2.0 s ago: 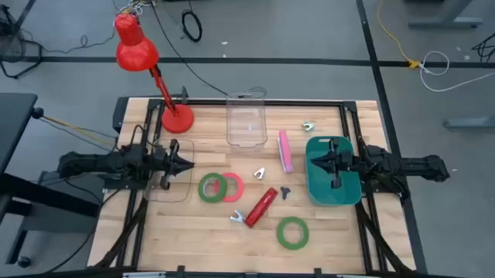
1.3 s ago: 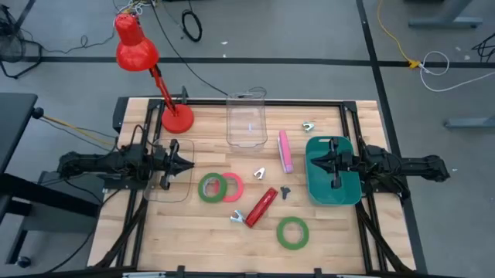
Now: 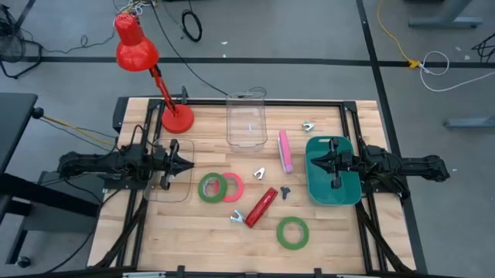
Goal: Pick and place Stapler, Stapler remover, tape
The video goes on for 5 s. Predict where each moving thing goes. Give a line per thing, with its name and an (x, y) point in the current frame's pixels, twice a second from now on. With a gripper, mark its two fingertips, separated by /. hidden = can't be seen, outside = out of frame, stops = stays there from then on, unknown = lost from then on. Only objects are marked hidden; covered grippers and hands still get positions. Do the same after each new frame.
robot's right gripper: (310, 162)/(310, 160) (310, 162)/(310, 160) (310, 162)/(310, 160) (310, 162)/(310, 160) (319, 150)/(318, 149) (331, 136)/(331, 135) (340, 120)/(340, 120) (344, 106)/(344, 106) (344, 98)/(344, 98) (309, 116)/(309, 116) (282, 132)/(282, 132)

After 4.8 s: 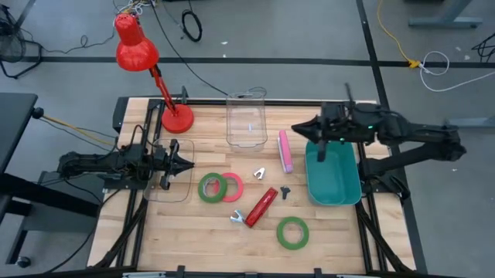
robot's right gripper: (290, 128)/(290, 128) (276, 138)/(276, 138) (270, 146)/(270, 146) (274, 153)/(275, 152) (282, 150)/(287, 145) (283, 148)/(294, 140) (285, 149)/(297, 141) (282, 146)/(295, 140) (278, 143)/(291, 139) (278, 144)/(291, 139) (281, 144)/(287, 142)

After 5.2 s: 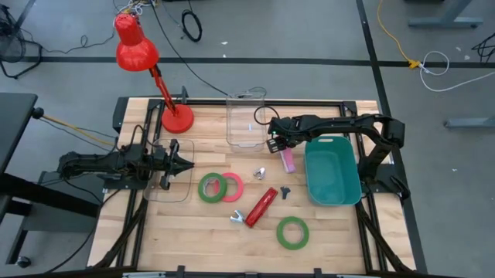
pink stapler: (285, 151) (286, 150) (290, 140) (286, 120) (277, 105) (264, 109) (253, 113) (252, 117) (252, 117) (254, 115) (256, 112)
robot's right gripper: (281, 144)/(287, 142) (282, 142)/(288, 140) (287, 132)/(293, 130) (282, 111)/(288, 109) (275, 96)/(281, 94) (260, 96)/(266, 94) (250, 105)/(256, 103) (249, 109)/(255, 108) (250, 109)/(256, 108) (251, 111)/(257, 110) (255, 101)/(260, 100)

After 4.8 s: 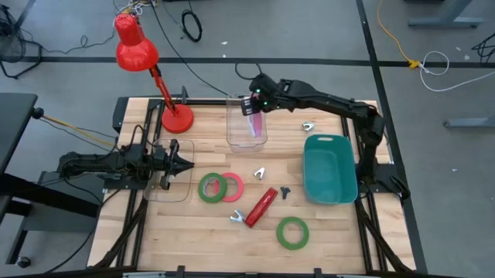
pink stapler: (254, 114) (258, 110) (258, 114) (258, 117) (258, 121) (255, 122) (255, 123) stops
robot's right gripper: (252, 105)/(258, 104) (255, 102)/(261, 100) (248, 110)/(253, 108) (249, 109)/(254, 108) (256, 113)/(261, 112) (252, 112)/(258, 112) (253, 118)/(259, 117) (256, 118)/(262, 118) (254, 119)/(263, 119) (250, 116)/(259, 114) (246, 122)/(254, 118)

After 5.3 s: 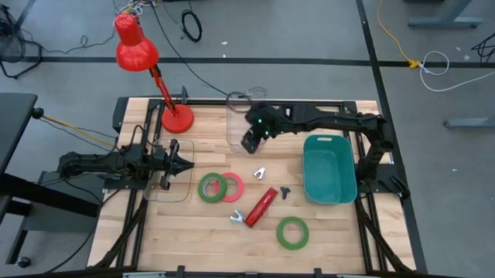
red stapler: (261, 207) (261, 207) (261, 207) (261, 207) (261, 207) (261, 207) (261, 207) (261, 207) (261, 206) (257, 193) (245, 153)
robot's right gripper: (244, 138)/(250, 130) (250, 170)/(247, 159) (254, 185)/(248, 173) (256, 201)/(248, 190) (262, 209)/(254, 199) (266, 210)/(258, 202) (267, 208)/(259, 200) (270, 205)/(262, 198) (269, 204)/(264, 199) (264, 190)/(259, 185) (254, 150)/(249, 144)

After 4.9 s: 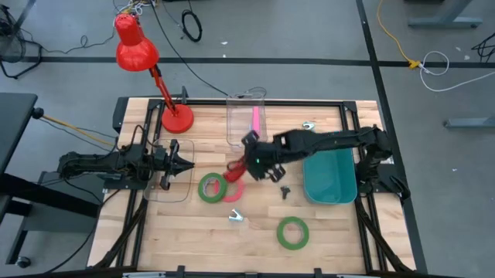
red stapler: (247, 164) (244, 130) (246, 112) (248, 103) (246, 109) (243, 116) (242, 121) (243, 122) (244, 124) stops
robot's right gripper: (255, 161)/(250, 155) (250, 123)/(248, 116) (254, 109)/(256, 102) (252, 109)/(256, 104) (247, 115)/(253, 113) (244, 121)/(249, 119) (242, 122)/(248, 121) (241, 124)/(247, 124) (242, 128)/(248, 128) stops

